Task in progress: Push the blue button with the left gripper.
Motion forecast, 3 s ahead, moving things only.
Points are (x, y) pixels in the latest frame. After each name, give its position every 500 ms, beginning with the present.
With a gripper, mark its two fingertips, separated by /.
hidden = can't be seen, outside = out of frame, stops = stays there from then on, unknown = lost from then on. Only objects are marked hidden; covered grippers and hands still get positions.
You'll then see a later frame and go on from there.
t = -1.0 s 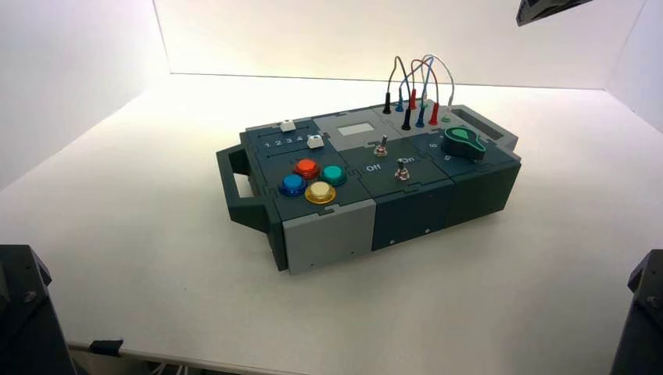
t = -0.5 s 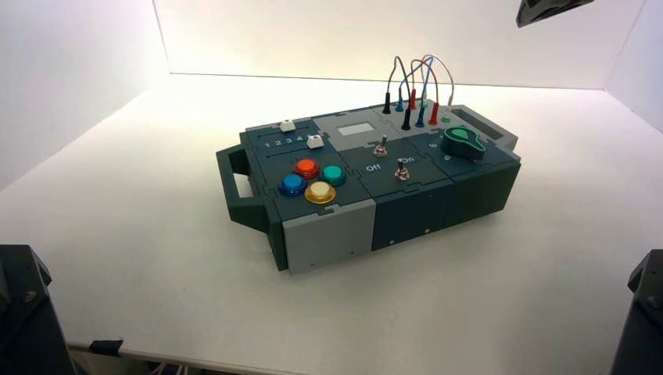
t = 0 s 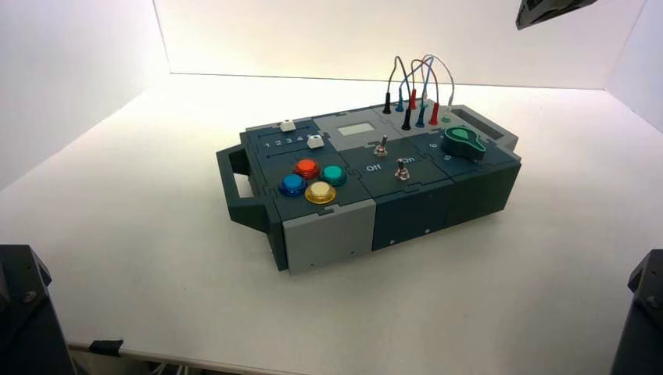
robot's left gripper: outside (240, 70)/(240, 70) (281, 117)/(281, 117) (295, 154)/(295, 154) (295, 170)/(295, 170) (296, 182)/(296, 182) (287, 176)/(287, 176)
robot's right gripper: (535, 16)/(536, 16) (530, 35)/(530, 35) (530, 34)/(530, 34) (531, 33)/(531, 33) (532, 30)/(533, 30) (534, 24)/(534, 24) (537, 15)/(537, 15)

